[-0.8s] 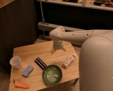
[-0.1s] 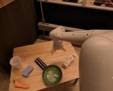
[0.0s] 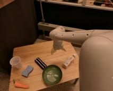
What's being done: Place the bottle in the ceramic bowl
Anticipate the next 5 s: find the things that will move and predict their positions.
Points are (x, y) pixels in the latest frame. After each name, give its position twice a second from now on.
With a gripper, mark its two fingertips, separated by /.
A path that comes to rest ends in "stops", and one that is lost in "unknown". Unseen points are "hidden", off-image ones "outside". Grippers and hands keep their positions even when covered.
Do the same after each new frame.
small white bottle: (69, 62) (69, 62) (69, 62) (69, 62) (69, 62) (69, 62) (69, 62) (69, 62) (69, 62) (68, 61) (66, 59)
robot's right gripper: (52, 53)/(64, 50) (52, 53)/(64, 50) (52, 53)/(64, 50) (53, 53)/(65, 51) (61, 52)/(73, 57) (63, 55)/(74, 59) (64, 58)/(74, 63) (63, 59)/(73, 64) (65, 60)/(73, 65) (67, 61)/(69, 62) (65, 59)/(66, 59)

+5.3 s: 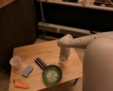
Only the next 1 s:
small white bottle: (64, 58) (58, 64) (54, 68)
robot's right gripper: (64, 59)/(64, 59) (58, 63)/(59, 63) (51, 68)/(57, 68)

